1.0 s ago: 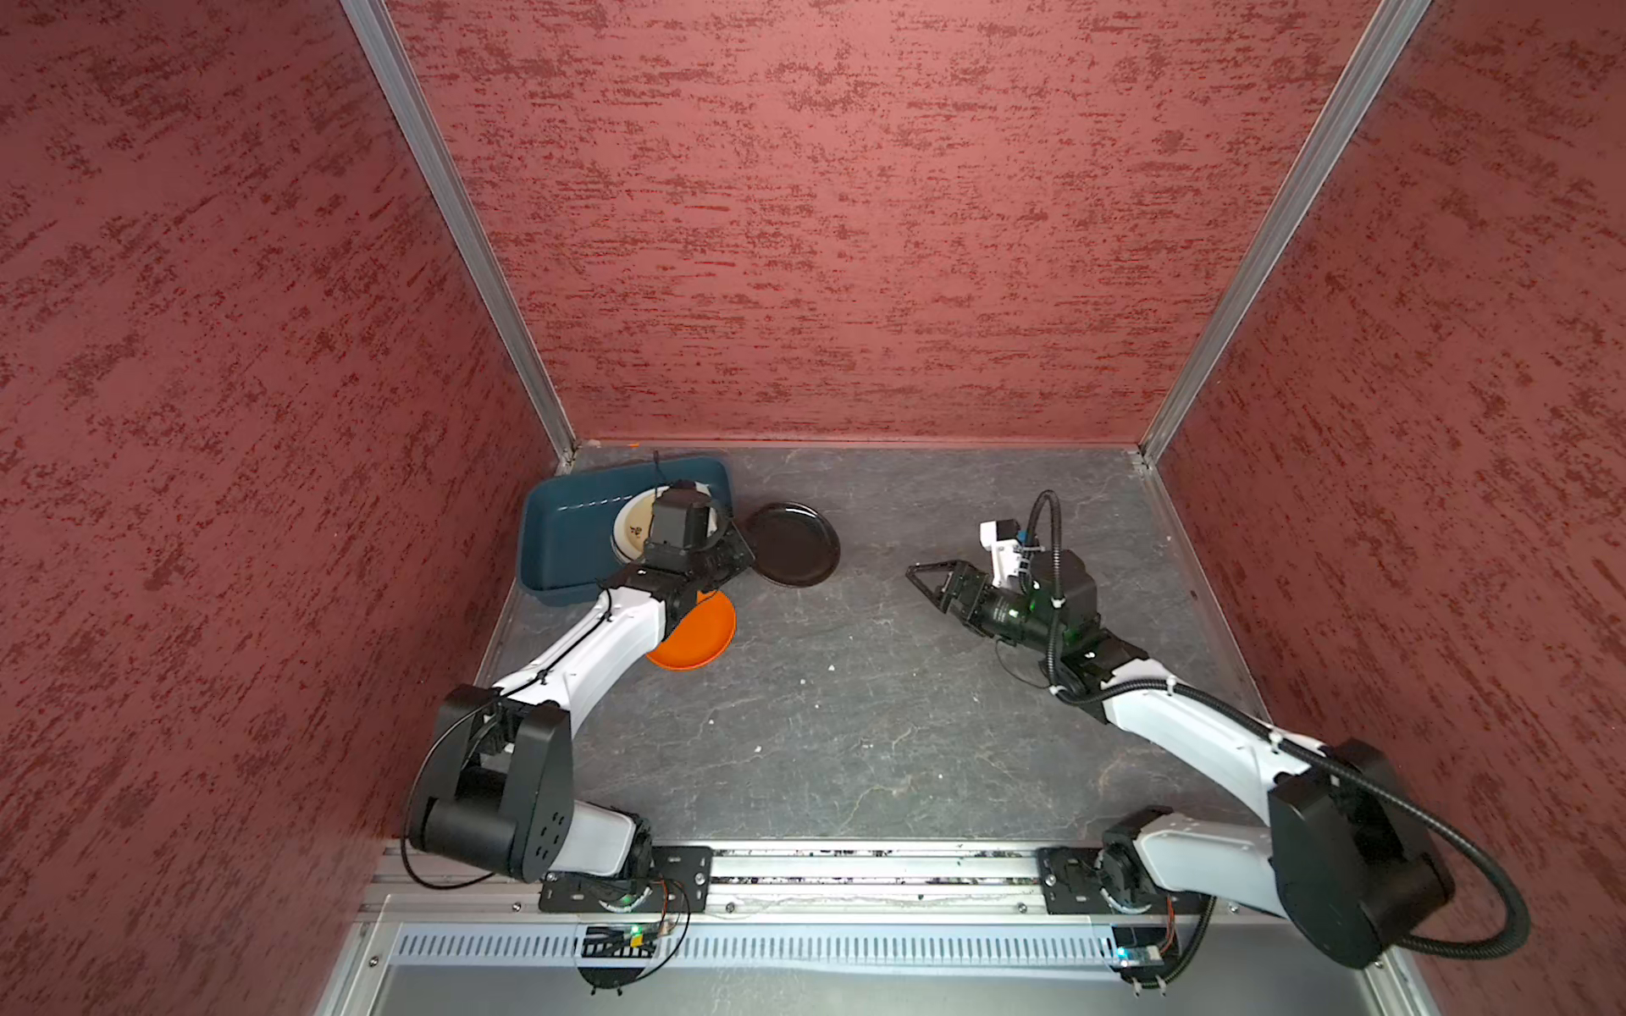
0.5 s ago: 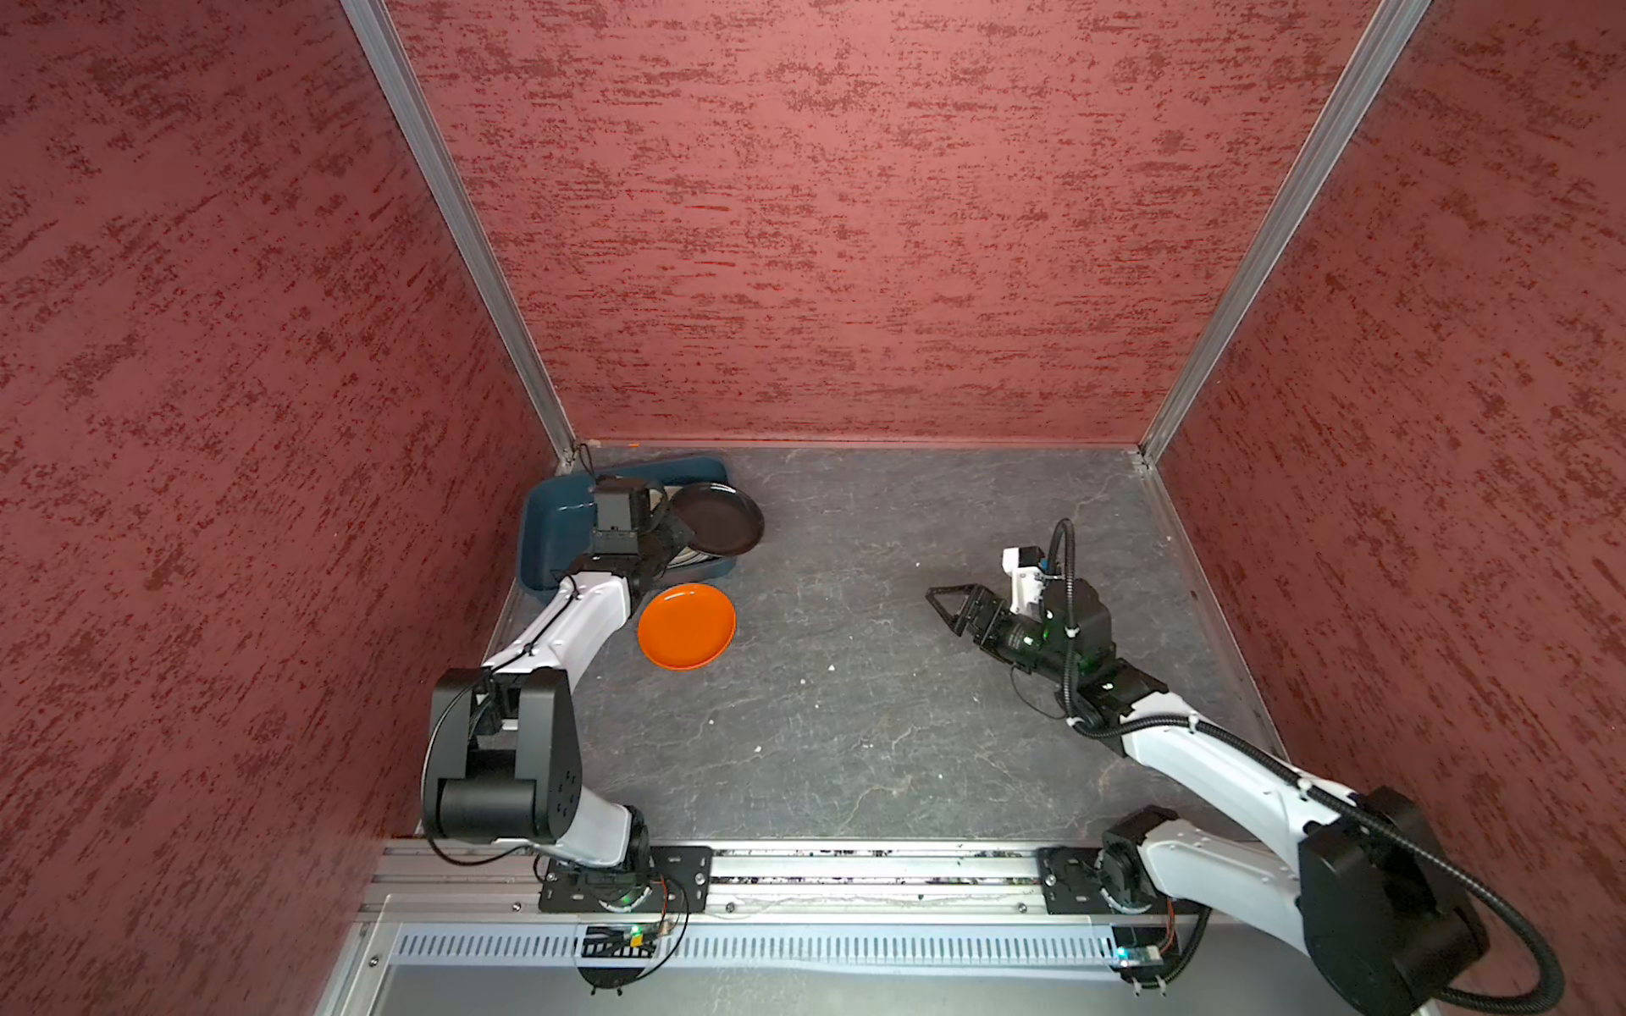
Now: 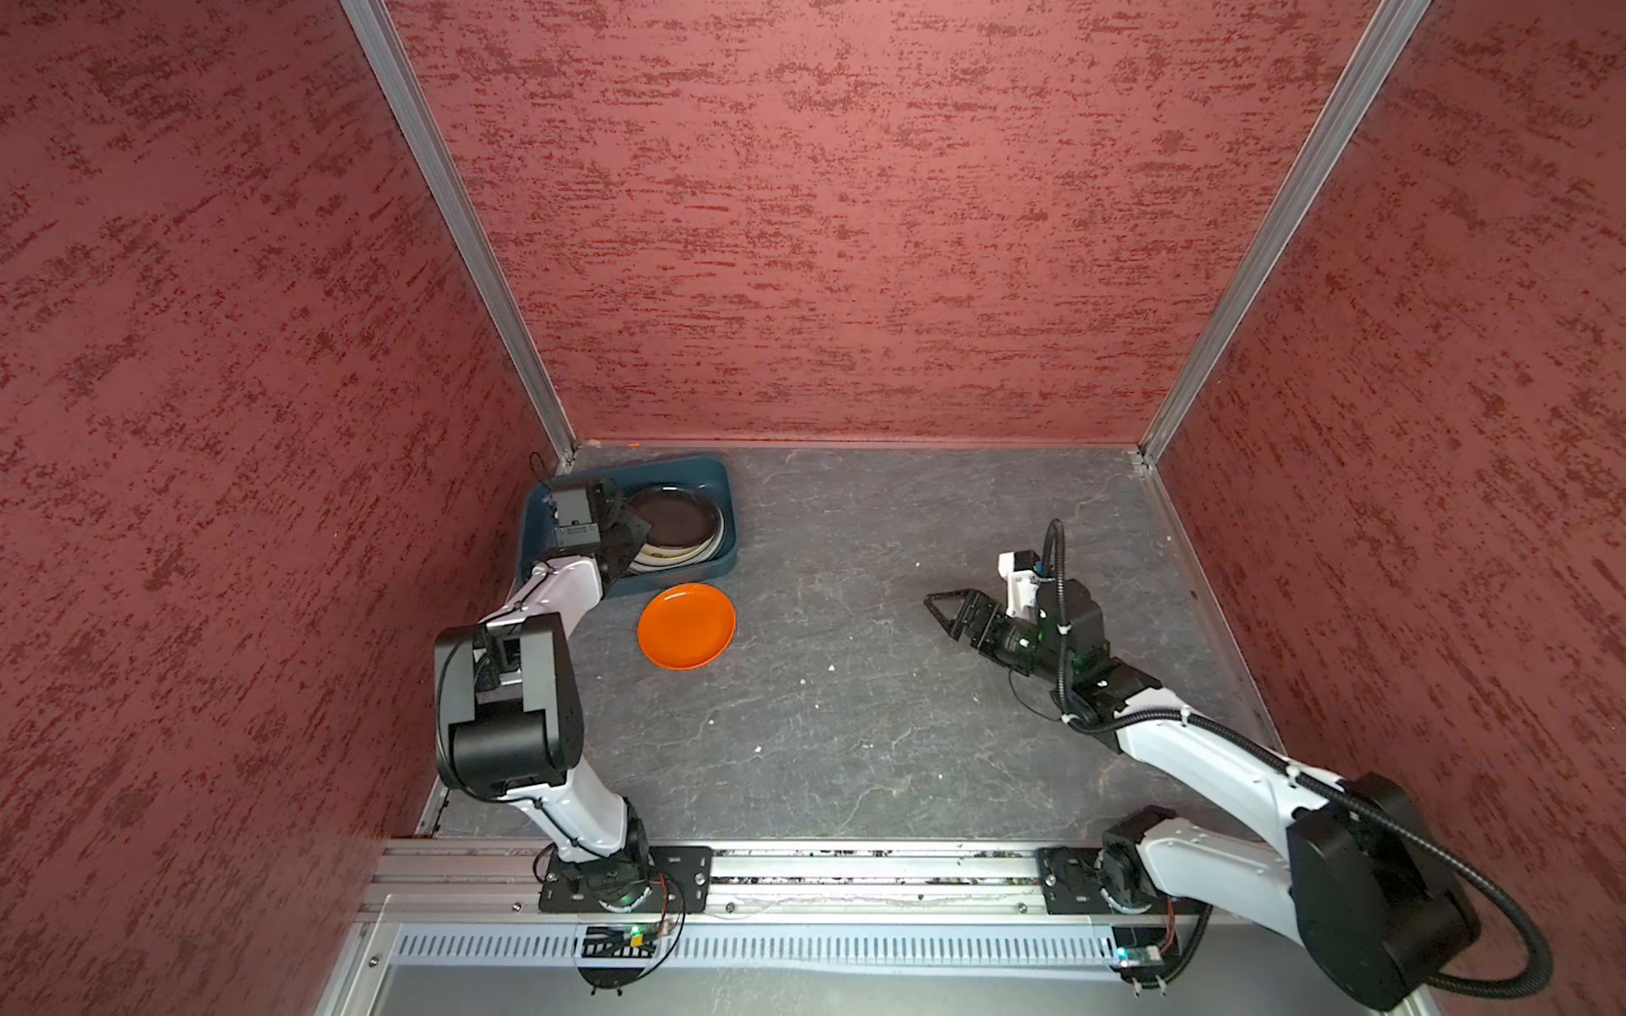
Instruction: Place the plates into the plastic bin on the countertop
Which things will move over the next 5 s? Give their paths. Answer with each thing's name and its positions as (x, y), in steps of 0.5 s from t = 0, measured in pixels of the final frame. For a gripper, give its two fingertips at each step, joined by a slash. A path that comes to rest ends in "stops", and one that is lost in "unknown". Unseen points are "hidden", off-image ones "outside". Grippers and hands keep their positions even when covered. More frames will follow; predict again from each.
orange plate: (686, 625) (686, 625) (686, 625) (686, 625) (686, 625) (686, 625) (686, 625) (692, 624) (708, 622) (717, 617) (728, 607)
robot's left gripper: (637, 527)/(639, 524) (635, 521)/(638, 518) (629, 533)/(643, 515) (622, 532)/(653, 498) (622, 544)/(668, 505) (629, 614)/(675, 571) (642, 652)/(679, 605) (652, 661)/(683, 613) (662, 639)/(679, 613) (670, 631)/(680, 616) (687, 625)/(689, 623)

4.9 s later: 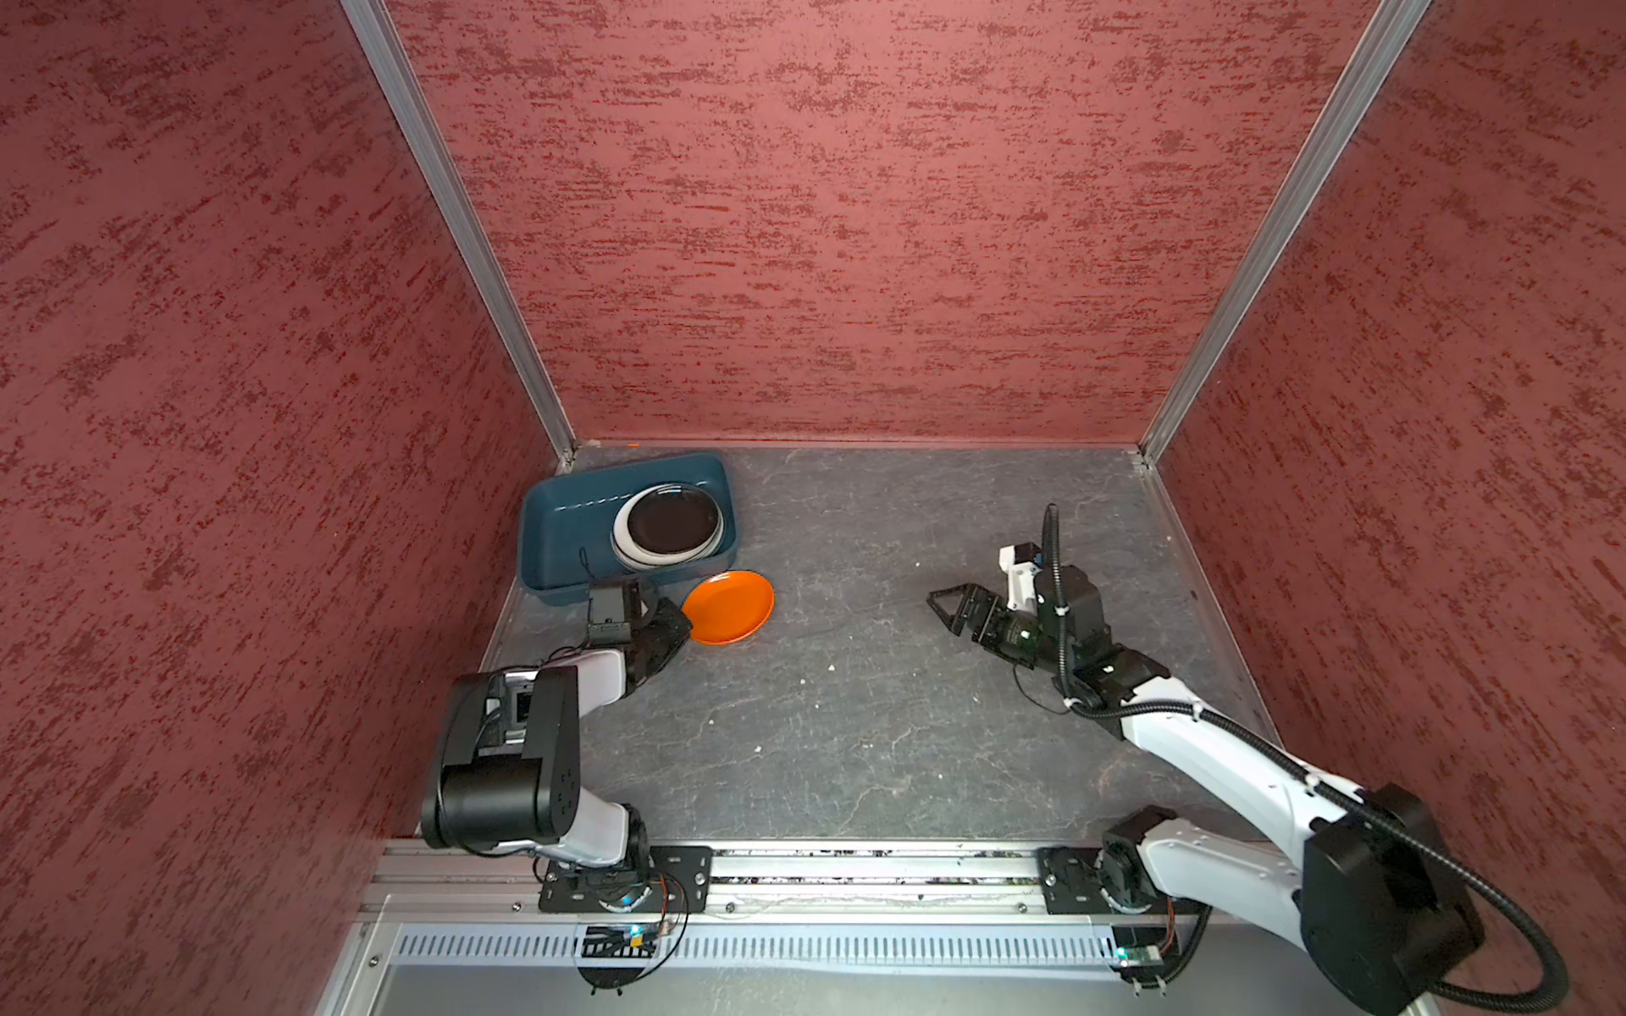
orange plate: (727, 607) (735, 607) (737, 591) (714, 548) (687, 531) (666, 523) stops
robot's left gripper: (686, 625)/(688, 622) (691, 622)/(693, 620) (694, 606)/(696, 604) (666, 562)/(668, 560) (627, 540)/(628, 538) (625, 541)/(627, 539) (628, 533)/(630, 530) (616, 543)/(645, 513) (594, 564)/(642, 524) (580, 612)/(639, 585) (604, 580)/(665, 563)
robot's right gripper: (929, 598)/(966, 619) (930, 599)/(967, 619) (930, 598)/(967, 618) (931, 590)/(961, 600) (935, 589)/(963, 593) (935, 594)/(965, 599) (934, 596)/(965, 602) (938, 597)/(973, 606) (964, 586)/(1008, 601) (1031, 575)/(1089, 597) (1115, 583)/(1180, 620)

